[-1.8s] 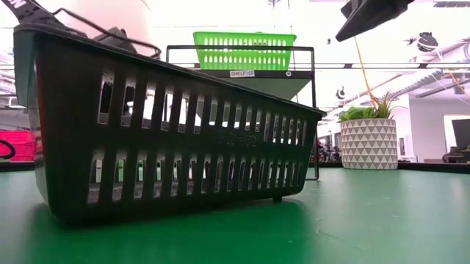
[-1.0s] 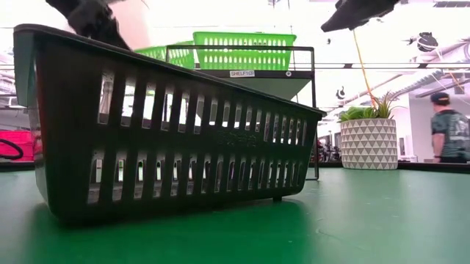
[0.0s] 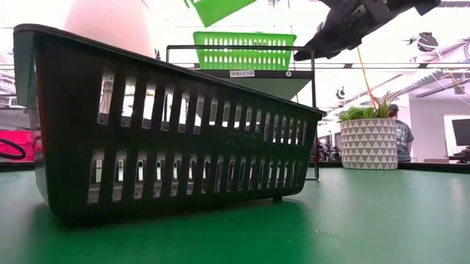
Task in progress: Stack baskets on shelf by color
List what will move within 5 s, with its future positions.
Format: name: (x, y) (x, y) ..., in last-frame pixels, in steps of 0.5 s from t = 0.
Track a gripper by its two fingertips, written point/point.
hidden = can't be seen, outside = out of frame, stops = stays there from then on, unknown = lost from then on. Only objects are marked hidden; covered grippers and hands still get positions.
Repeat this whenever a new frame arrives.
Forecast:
green plastic basket: (220, 4) (233, 7) (244, 9) (250, 12) (243, 17) (242, 19) (242, 31) (242, 44) (242, 48) stops
robot's left gripper: outside outside outside outside (219, 16)/(219, 15) (219, 19)/(218, 17) (220, 19)/(220, 14) (213, 20)/(214, 16) (209, 7)/(210, 2) (181, 14)/(182, 12) (166, 27)/(167, 23)
robot's right gripper: (296, 56)/(296, 56) (316, 37)/(316, 37) (328, 38)/(328, 38) (329, 40)/(329, 40) (329, 40)/(329, 40) (329, 40)/(329, 40) (329, 40)/(329, 40) (330, 38)/(330, 38) (313, 10)/(313, 10) (311, 24)/(307, 27) (320, 60)/(291, 75)

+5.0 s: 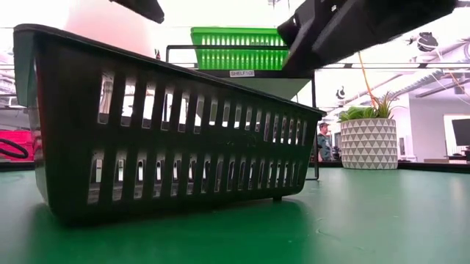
black plastic basket: (165, 128) (165, 128) (170, 127) (198, 85) (241, 5) (258, 2) (245, 4) (231, 9) hidden hidden hidden
robot's left gripper: (167, 27)/(167, 24) (161, 23)/(160, 19) (161, 23)/(160, 18) (160, 24)/(159, 19) (152, 30)/(150, 26) (143, 45)/(141, 42) (135, 80)/(135, 78) (141, 86)/(142, 84) stops
robot's right gripper: (317, 56)/(291, 71) (316, 97)/(280, 106) (302, 121)/(291, 122) (296, 30)/(294, 31) outside outside outside (246, 7)/(246, 6) (248, 49)/(248, 49) (250, 69)/(250, 69) (250, 76)/(250, 76)

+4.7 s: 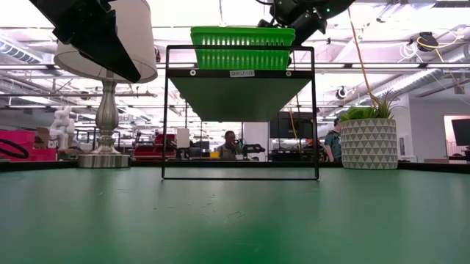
robot's left gripper: (143, 87)/(144, 86) (143, 88)/(143, 87) (143, 87)/(144, 86) (143, 87)/(144, 85) (121, 83)/(117, 79) outside outside outside outside outside outside
robot's right gripper: (249, 75)/(249, 75) (251, 77)/(251, 77) (253, 79)/(253, 78) (253, 79)/(253, 79) (256, 36)/(256, 39) (280, 5)/(277, 11) (310, 9)/(302, 17) (317, 7)/(307, 16) stops

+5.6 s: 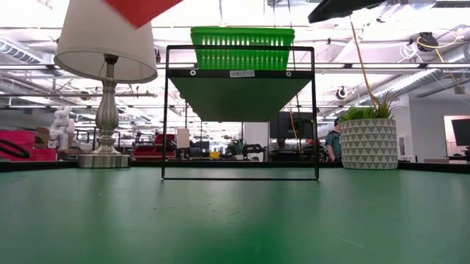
red plastic basket: (142, 6) (187, 6) (202, 22) (217, 37) (232, 53) hidden hidden hidden hidden hidden hidden
robot's left gripper: outside outside (190, 5)/(190, 5) (215, 39)/(215, 39) (215, 54)/(215, 54) (212, 55)/(212, 55) (217, 53)/(217, 53) (220, 52)/(221, 51) (219, 48)/(219, 46) (197, 67)/(197, 67) (196, 83)/(196, 83)
robot's right gripper: (320, 13)/(309, 20) (318, 10)/(307, 15) (319, 9)/(308, 14) (322, 15)/(310, 18) (321, 14)/(310, 18) (321, 14)/(310, 18) (321, 14)/(310, 18) (321, 14)/(310, 18) (324, 17)/(312, 21) (330, 26)/(317, 30) (329, 26)/(317, 30)

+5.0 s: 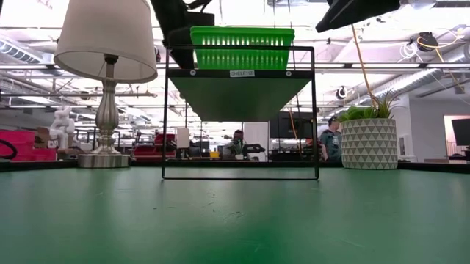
robot's left gripper: (195, 82)/(195, 82) (203, 82)/(203, 82) (207, 80)/(207, 80) (197, 66)/(197, 67) (187, 17)/(187, 17) (189, 21)/(189, 20) outside outside stops
robot's right gripper: (329, 26)/(317, 30) (330, 26)/(317, 30) (328, 23)/(316, 28) (328, 22)/(317, 28) outside/(377, 16) outside outside outside outside outside outside

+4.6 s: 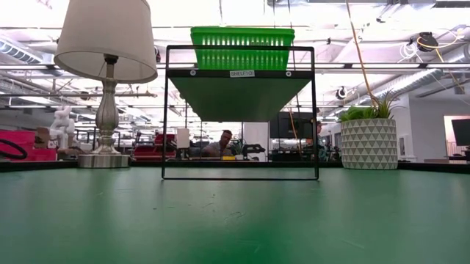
green plastic basket: hidden hidden (396, 29) (310, 10) (251, 5) (242, 12) (242, 16) (247, 27) (246, 36) (244, 45) (244, 45)
robot's left gripper: outside outside (182, 11)/(182, 10) (157, 26)/(157, 25) (143, 28)/(143, 28) (142, 30)/(142, 29) (142, 30)/(142, 29) (142, 30)/(142, 29) (142, 30)/(142, 29) (142, 30)/(142, 29) (146, 16)/(146, 15)
robot's right gripper: outside outside outside outside outside (269, 7)/(268, 8) (268, 16)/(268, 16) (277, 32)/(277, 32) (275, 37)/(274, 38) (266, 16)/(266, 19) outside

